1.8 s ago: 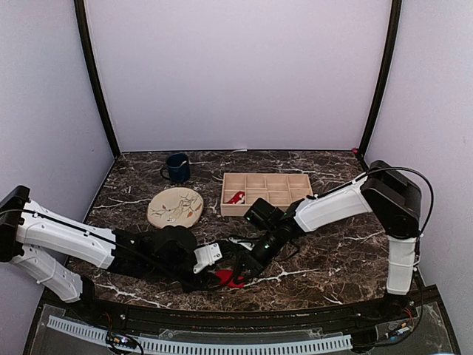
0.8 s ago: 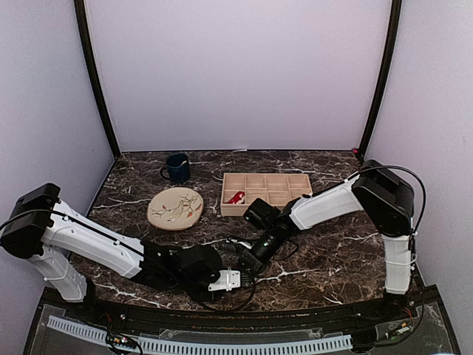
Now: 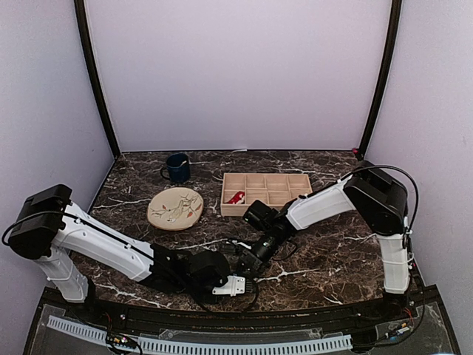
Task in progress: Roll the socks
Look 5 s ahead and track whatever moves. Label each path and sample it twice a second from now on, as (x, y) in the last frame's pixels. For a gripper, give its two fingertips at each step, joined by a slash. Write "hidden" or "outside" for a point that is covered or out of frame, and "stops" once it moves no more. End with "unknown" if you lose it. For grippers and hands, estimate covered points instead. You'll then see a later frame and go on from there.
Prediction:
red sock: hidden hidden hidden (242, 237) (251, 203) (260, 179) (264, 188) (263, 195) hidden hidden (255, 203)
robot's left gripper: (227, 281)/(226, 285) (230, 281)/(230, 285) (226, 272)/(227, 276) (234, 225)/(235, 228) (241, 183)/(243, 186) (253, 179)/(254, 182) (258, 189)/(259, 192) (256, 196)/(257, 198) (258, 196)/(259, 198) (251, 202)/(252, 205) (250, 204)/(253, 207)
robot's right gripper: (235, 285)/(235, 285) (238, 283)/(241, 284) (248, 267)/(252, 268) (259, 231)/(266, 232) (279, 216)/(286, 216) (286, 215)/(294, 215) (289, 214)/(297, 215) stops

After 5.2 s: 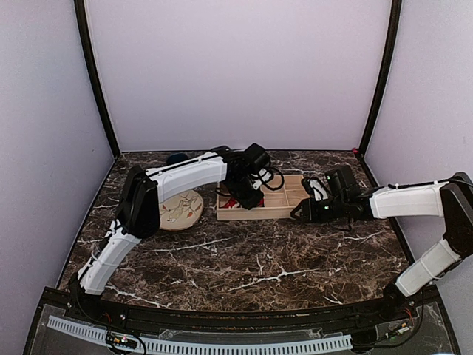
robot's left gripper: (250, 204)/(253, 207) (249, 204)/(257, 212) (247, 203)/(258, 213) (249, 202)/(261, 212) (251, 192)/(262, 201) (251, 204)/(253, 206) (251, 206)/(253, 208) (250, 210)/(253, 212) (249, 203)/(256, 209) (207, 154)/(225, 165) (125, 167)/(150, 169)
robot's right gripper: (292, 214)/(300, 215) (292, 214)/(300, 215) (290, 209)/(299, 210) (290, 209)/(298, 209) (289, 209)/(298, 209) (289, 209)/(297, 210) (288, 210)/(297, 211) (288, 211)/(296, 211) (287, 208)/(296, 209) (285, 188)/(309, 187) (323, 163)/(350, 165)

